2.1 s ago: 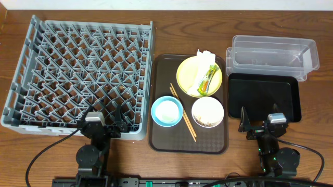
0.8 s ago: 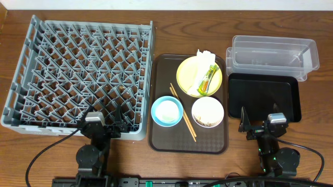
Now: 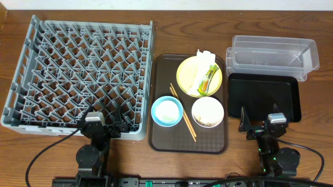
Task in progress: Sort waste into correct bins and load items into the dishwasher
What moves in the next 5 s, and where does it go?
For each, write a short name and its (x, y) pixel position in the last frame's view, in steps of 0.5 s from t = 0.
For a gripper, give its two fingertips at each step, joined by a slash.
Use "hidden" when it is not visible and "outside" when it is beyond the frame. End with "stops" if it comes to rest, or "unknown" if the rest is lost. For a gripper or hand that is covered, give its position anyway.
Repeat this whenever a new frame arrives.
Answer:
white paper napkin: (202, 72) (202, 72) (202, 72) (202, 72) (202, 72) (202, 72) (202, 72) (202, 71) (206, 50) (252, 29) (275, 42)
green snack wrapper: (208, 79) (208, 79) (208, 79) (208, 79) (208, 79) (208, 79) (208, 79) (208, 79) (211, 66) (239, 42) hidden
robot's right gripper: (244, 107)/(272, 105) (244, 107)/(272, 105) (245, 107)/(274, 106) (247, 99)/(276, 98) (241, 80)/(268, 78) (217, 66)/(242, 61) (191, 68)/(212, 68) (195, 80)/(207, 82) (203, 66)/(203, 66) (261, 41)/(261, 41) (268, 40)/(275, 52)

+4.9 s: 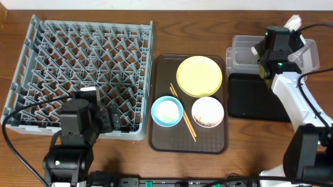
white paper napkin: (277, 35) (268, 60) (268, 60) hidden (268, 60) stops
pinkish white bowl: (208, 112) (208, 112) (208, 112) (208, 112) (208, 112) (208, 112) (208, 112) (208, 112) (208, 113) (217, 98) (230, 90)
rice and food scraps: (208, 114) (208, 114) (208, 114) (208, 114) (208, 114) (208, 114) (208, 114) (208, 114) (208, 115) (217, 101) (232, 94)
robot's right gripper: (271, 43)/(274, 49) (266, 37)/(277, 50) (241, 46)/(265, 52) (219, 68)/(240, 70) (196, 102)/(218, 96) (188, 117)/(204, 111) (188, 121)/(198, 118) (192, 118)/(195, 117) (194, 117)/(194, 117) (198, 100)/(198, 100) (229, 81)/(229, 81)

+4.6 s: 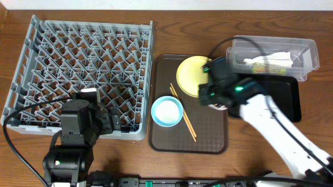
pinkish white bowl: (219, 95) (233, 88) (242, 84) (248, 82) (257, 82) (266, 85) (266, 85) (251, 75) (232, 61) (201, 69) (193, 75)
rice and food scraps: (219, 98) (235, 93) (247, 92) (250, 97) (252, 98) (254, 97) stops
robot's right gripper: (203, 94)/(203, 94) (233, 80)/(233, 80) (239, 77)/(239, 77) (248, 75)/(248, 75) (270, 72)/(270, 72) (278, 74)/(278, 74) (273, 76)/(273, 76) (260, 86)/(260, 86) (220, 67)/(220, 67) (186, 79)/(186, 79) (182, 87)/(188, 83)

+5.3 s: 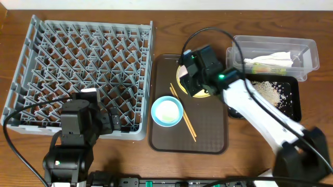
white cup: (167, 111) (168, 110) (170, 110) (177, 79) (173, 70) (167, 76) (165, 81) (162, 86) (161, 88) stops
robot's left gripper: (88, 110)/(116, 108) (88, 110)/(116, 108) (88, 110)/(116, 108) (99, 93)/(127, 95) (140, 75)/(157, 89) (154, 76)/(162, 101) (156, 79)/(161, 104) stops
robot's right gripper: (181, 82)/(190, 76) (174, 103)/(181, 98) (176, 106)/(176, 106) (197, 62)/(197, 62) (176, 64)/(176, 64) (172, 73)/(172, 73) (165, 81)/(165, 81) stops

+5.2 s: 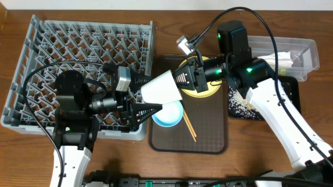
white cup: (161, 89) (161, 88) (161, 87) (152, 83) (133, 81) (100, 86) (101, 96) (100, 105) stops
robot's left gripper: (157, 81)/(161, 107) (157, 81)/(161, 107) (158, 84)/(161, 104) (152, 79)/(159, 93) (126, 82)/(140, 86) (88, 97)/(107, 93) (90, 108)/(107, 102) (89, 104)/(111, 97) (89, 93)/(115, 86) (142, 87)/(167, 90) (168, 106)/(188, 114)
robot's right gripper: (165, 83)/(165, 83) (165, 83)/(165, 83) (165, 83)/(165, 83) (176, 73)/(177, 69) (200, 72)/(210, 71) (218, 84)/(231, 83) (222, 83)/(236, 82) (221, 84)/(236, 83) (226, 80)/(251, 80) (243, 76)/(269, 82) (243, 77)/(269, 82)

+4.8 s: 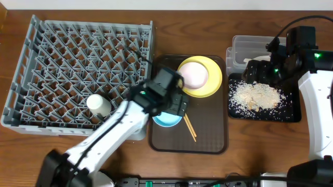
light blue bowl: (167, 111) (167, 111) (167, 111) hidden hidden hidden (120, 55) (114, 57) (109, 60) (103, 65) (101, 70)
robot's left gripper: (162, 98)/(185, 105) (171, 113)/(188, 121) (175, 117)/(183, 120) (179, 118)/(180, 118) (183, 106)/(184, 107) (158, 71)/(159, 71) (126, 52)/(127, 52) (115, 53)/(115, 52) (107, 53)/(107, 53) (96, 61)/(98, 57) (83, 70)/(88, 59)

